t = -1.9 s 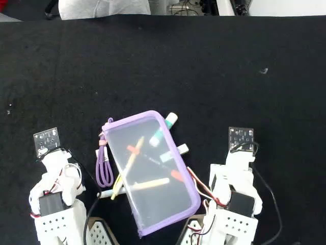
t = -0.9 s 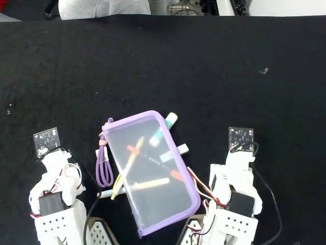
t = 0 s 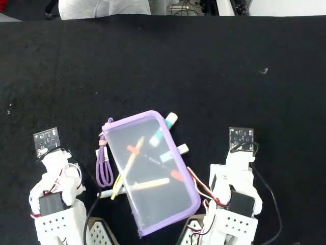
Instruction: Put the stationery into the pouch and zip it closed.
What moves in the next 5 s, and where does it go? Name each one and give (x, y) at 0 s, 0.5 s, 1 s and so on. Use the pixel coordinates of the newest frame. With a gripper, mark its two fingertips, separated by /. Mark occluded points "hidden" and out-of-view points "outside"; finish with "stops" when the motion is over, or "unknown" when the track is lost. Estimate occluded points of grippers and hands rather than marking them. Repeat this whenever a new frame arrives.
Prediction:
purple mesh zipper pouch: (151, 171) (151, 171) (151, 171) (151, 171) (151, 171) (151, 171) (151, 171) (151, 171) (166, 163) (178, 157) (180, 156)
right gripper: (228, 170)/(233, 170) (228, 170)/(233, 170) (224, 167)/(229, 168) (208, 144)/(220, 141) (170, 127)/(188, 120) (131, 126)/(149, 115) (112, 145)/(123, 129) (99, 162)/(105, 144) (113, 146)/(121, 129) (124, 132)/(134, 118) (127, 129)/(136, 114)

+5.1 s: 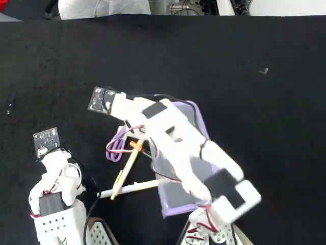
purple mesh zipper pouch: (180, 156) (182, 156) (184, 156) (185, 156) (185, 156) (185, 153) (193, 137) (199, 95) (209, 57) (197, 55) (200, 69)
right gripper: (127, 129)/(136, 114) (127, 129)/(134, 114) (134, 122)/(138, 111) (134, 119)/(137, 114) (133, 115)/(135, 110) (127, 91)/(129, 86) (151, 47)/(155, 42) (184, 18)/(189, 14) (206, 4)/(212, 1) outside outside

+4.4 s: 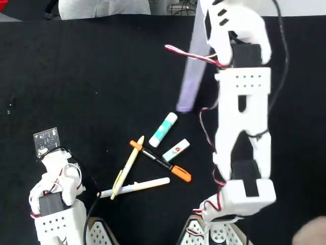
purple mesh zipper pouch: (197, 53) (200, 66) (203, 80) (206, 94) (185, 107) (174, 108) (169, 109) (173, 108) stops
teal and white glue stick: (163, 130) (160, 128) (156, 127) stops
left gripper: (73, 173)/(69, 174) (73, 173)/(69, 174) (73, 173)/(69, 174) (73, 173)/(69, 174) (73, 173)/(69, 174) (73, 173)/(69, 174) (73, 173)/(69, 174) (73, 173)/(69, 174) (101, 161)/(88, 158) (134, 149)/(112, 140) (147, 148)/(121, 131)
right gripper: outside outside outside (225, 70)/(231, 66) (178, 89)/(184, 85) (136, 112)/(141, 107) (124, 128)/(130, 120) (138, 119)/(147, 112) (145, 110)/(155, 103) stops

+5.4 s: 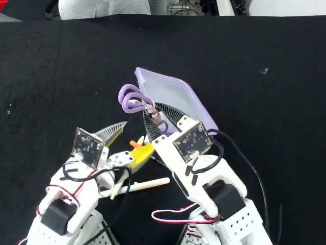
purple mesh zipper pouch: (175, 106) (176, 106) (175, 105) (175, 104) (173, 103) (171, 102) (168, 101) (166, 99) (163, 96) (170, 94) (174, 92)
left gripper: (155, 143)/(127, 121) (151, 134)/(123, 116) (155, 142)/(129, 120) (152, 138)/(127, 118) (149, 133)/(126, 116) (146, 128)/(126, 116) (142, 123)/(125, 115) (136, 120)/(125, 115) (129, 118)/(125, 115) (137, 119)/(133, 116) (144, 118)/(140, 115)

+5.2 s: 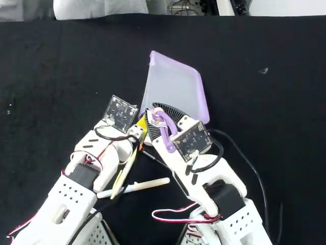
purple mesh zipper pouch: (174, 91) (176, 89) (173, 87) (167, 88) (166, 88) (167, 88) (176, 92) (184, 92) (181, 87) (166, 85) (132, 82)
left gripper: (145, 115)/(141, 113) (145, 113)/(141, 111) (139, 105)/(135, 103) (127, 101)/(123, 100) (128, 103)/(124, 101) (128, 103)/(124, 102) (142, 108)/(137, 105) (160, 114)/(142, 104) (159, 105)/(143, 96) (139, 98)/(131, 94) (106, 91)/(101, 89)
right gripper: (146, 108)/(153, 103) (149, 107)/(155, 102) (164, 102)/(172, 98) (191, 95)/(199, 92) (209, 99)/(217, 97) (212, 99)/(221, 97) (214, 99)/(223, 97) (213, 100)/(222, 98) (212, 99)/(226, 96) (208, 98)/(236, 92) (209, 95)/(244, 88)

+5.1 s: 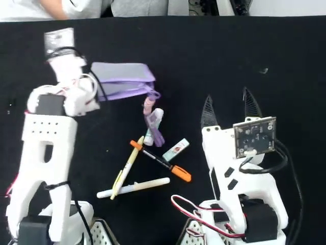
purple mesh zipper pouch: (122, 82) (69, 84) (55, 84) (58, 80) (59, 79) (70, 77) (104, 76) (106, 76) (108, 76) (115, 79) (118, 81)
teal and white glue stick: (154, 127) (154, 127) (154, 127) (154, 127) (154, 127) (155, 128) (158, 124) (174, 98) (166, 77) (162, 69) (155, 62)
left gripper: (97, 89)/(92, 87) (45, 92)/(40, 91) (33, 95)/(28, 95) (38, 92)/(34, 91) (41, 91)/(36, 89) (51, 88)/(47, 87) (80, 81)/(76, 80) (83, 80)/(79, 79) (85, 81)/(81, 80) (92, 84)/(88, 82) (95, 84)/(91, 82)
right gripper: (209, 94)/(245, 87) (174, 97)/(210, 87) (153, 111)/(183, 104) (148, 121)/(174, 116) (148, 124)/(168, 122) (151, 123)/(163, 123) (154, 118)/(164, 117) (169, 91)/(181, 92) (160, 67)/(174, 66) (156, 58)/(173, 56) (149, 54)/(169, 50)

